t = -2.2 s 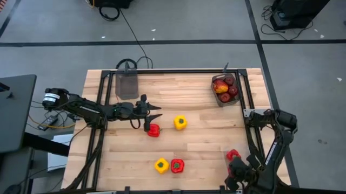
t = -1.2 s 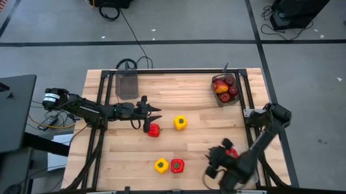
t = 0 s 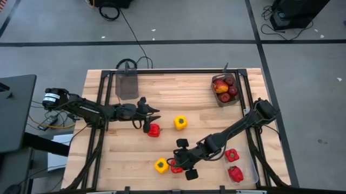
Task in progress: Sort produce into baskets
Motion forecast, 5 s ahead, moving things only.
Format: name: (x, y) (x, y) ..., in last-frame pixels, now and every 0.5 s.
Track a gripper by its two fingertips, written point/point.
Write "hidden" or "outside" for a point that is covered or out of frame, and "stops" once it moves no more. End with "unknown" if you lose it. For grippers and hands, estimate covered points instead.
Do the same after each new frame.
red bell pepper: (232, 155) (232, 155) (232, 155) hidden (237, 152) (238, 151) (240, 149) (240, 149) (240, 149) (240, 149) hidden
red bell pepper: (177, 165) (178, 167) (191, 166) (221, 162) (232, 161) (231, 159) (230, 155) stops
robot's left gripper: (160, 111)/(161, 116) (159, 118)/(160, 123) (159, 121)/(159, 126) (159, 121)/(160, 126) (159, 121)/(160, 127) (159, 121)/(160, 127) (159, 121)/(160, 127) (156, 127)/(155, 133) (145, 137)/(144, 143) (151, 125)/(151, 139) (153, 123)/(154, 135)
robot's right gripper: (177, 167)/(176, 161) (175, 171)/(174, 168) (183, 166)/(183, 165) (215, 158)/(216, 157) (233, 157)/(233, 156) (229, 154)/(230, 153) (226, 154)/(229, 150) (217, 146)/(221, 140) (201, 143)/(205, 136) (190, 144)/(194, 137) (186, 143)/(191, 137)

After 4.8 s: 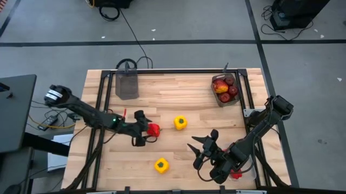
red bell pepper: (154, 130) (156, 134) (161, 140) (164, 144) (164, 145) (164, 145) (172, 145) (201, 159) (235, 168) (243, 163) (243, 163)
robot's left gripper: (152, 122)/(153, 135) (155, 128)/(155, 139) (163, 133)/(161, 144) (164, 137)/(161, 148) (164, 138)/(161, 149) (164, 138)/(160, 149) (165, 133)/(162, 147) (162, 131)/(160, 145) (161, 131)/(160, 145) (161, 132)/(160, 145) (164, 130)/(162, 144)
robot's right gripper: (188, 144)/(192, 137) (180, 144)/(184, 138) (170, 145)/(174, 139) (171, 147)/(175, 142) (169, 147)/(171, 143) (169, 147)/(169, 146) (175, 147)/(176, 146) (202, 157)/(202, 157) (236, 168)/(237, 167) (244, 163)/(246, 162) (234, 155)/(240, 152)

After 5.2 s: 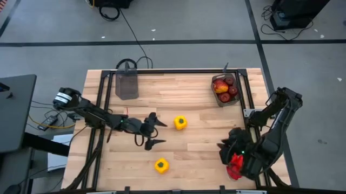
yellow bell pepper: (180, 122) (180, 122) (180, 122) (180, 122) (180, 122) (181, 120) (182, 117) (182, 115) (177, 109) (168, 95) (153, 84)
robot's left gripper: (167, 127)/(166, 141) (168, 120)/(170, 134) (169, 113)/(170, 126) (179, 114)/(179, 125) (182, 116)/(182, 124) (182, 113)/(182, 118) (183, 113)/(183, 118) (184, 113)/(184, 115) (182, 110)/(182, 110) (175, 91)/(175, 92) (153, 79)/(153, 80)
robot's right gripper: (219, 146)/(224, 142) (190, 136)/(194, 131) (184, 124)/(187, 119) (189, 107)/(192, 103) (193, 101)/(196, 97) (193, 99)/(197, 95) (193, 99)/(196, 96) (194, 98)/(196, 96) (194, 100)/(196, 98) (196, 102)/(197, 101) (201, 105)/(201, 105)

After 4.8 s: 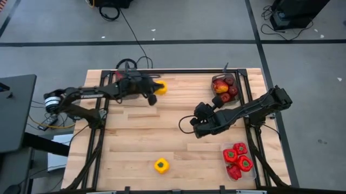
yellow bell pepper: (160, 87) (143, 80) (130, 75) (128, 80) (128, 83) (129, 85) stops
robot's left gripper: (163, 85)/(163, 86) (140, 70)/(140, 70) (129, 70)/(129, 71) (123, 71)/(126, 71) (144, 83)/(145, 86) (152, 113)/(152, 116) (151, 134)/(151, 137) (160, 152)/(159, 156) (163, 162)/(160, 167) (160, 166)/(158, 171) (159, 166)/(157, 170)
robot's right gripper: (200, 105)/(200, 105) (201, 106)/(201, 105) (202, 106)/(203, 106) (199, 103)/(200, 103) (189, 113)/(190, 111) (184, 130)/(185, 127) (175, 144)/(176, 141) (169, 141)/(170, 138) (170, 144)/(170, 142) (169, 141)/(169, 139) (169, 141)/(170, 139)

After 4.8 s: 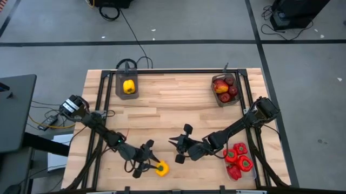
yellow bell pepper: (162, 168) (162, 168) (162, 167) (159, 143) (142, 108) (127, 82) (125, 77) (127, 77) stops
robot's left gripper: (160, 163)/(158, 168) (159, 166)/(158, 170) (163, 166)/(162, 172) (164, 155)/(164, 156) (145, 104)/(145, 105) (126, 78)/(127, 78) (125, 70)/(127, 70) (128, 68)/(134, 71) (140, 76)/(142, 81) (147, 95)/(148, 100) (138, 99)/(138, 104)
robot's right gripper: (169, 141)/(169, 138) (169, 142)/(169, 140) (169, 143)/(169, 140) (169, 143)/(170, 141) (175, 139)/(176, 137) (171, 135)/(172, 133) (170, 133)/(171, 131) (171, 129)/(172, 127) (169, 113)/(169, 113) (169, 114)/(169, 114) (191, 110)/(191, 110)

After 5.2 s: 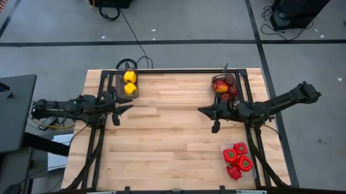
robot's left gripper: (133, 100)/(134, 105) (135, 102)/(136, 106) (136, 101)/(137, 104) (134, 97)/(136, 101) (135, 99)/(136, 103) (133, 99)/(135, 103) (131, 101)/(132, 105) (133, 102)/(134, 106) (133, 105)/(134, 109) (135, 112)/(135, 116) (136, 113)/(135, 117)
robot's right gripper: (197, 109)/(197, 109) (202, 116)/(202, 116) (209, 108)/(209, 107) (211, 110)/(211, 110) (215, 109)/(215, 109) (219, 110)/(218, 109) (221, 108)/(221, 107) (218, 111)/(218, 111) stops

